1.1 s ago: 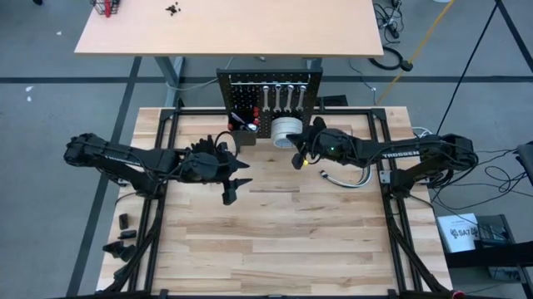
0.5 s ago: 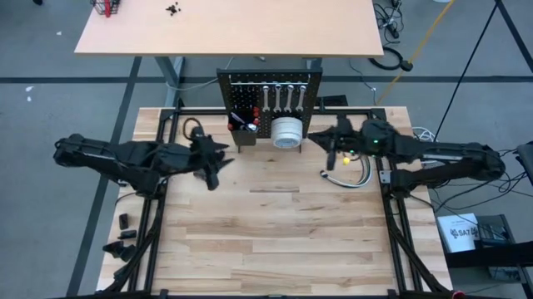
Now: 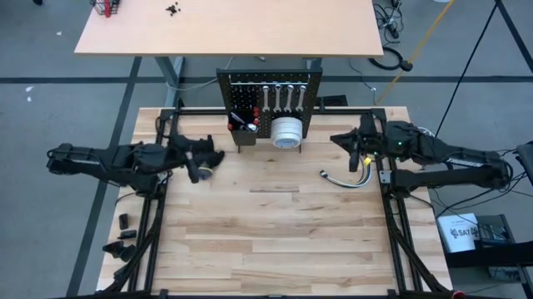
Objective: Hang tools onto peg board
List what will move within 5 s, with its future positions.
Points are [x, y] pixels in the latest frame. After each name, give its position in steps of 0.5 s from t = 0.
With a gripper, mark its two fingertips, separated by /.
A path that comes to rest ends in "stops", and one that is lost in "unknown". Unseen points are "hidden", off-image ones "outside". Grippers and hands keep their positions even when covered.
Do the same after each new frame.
robot's left gripper: [210, 142]/[216, 152] [192, 137]/[198, 144] [191, 140]/[196, 147] [195, 146]/[200, 153] [205, 152]/[208, 158] [212, 167]/[213, 176] [211, 160]/[214, 170] stops
robot's right gripper: [329, 139]/[329, 139] [331, 145]/[331, 145] [338, 148]/[338, 148] [336, 151]/[336, 151] [337, 150]/[337, 150] [333, 159]/[333, 159] stops

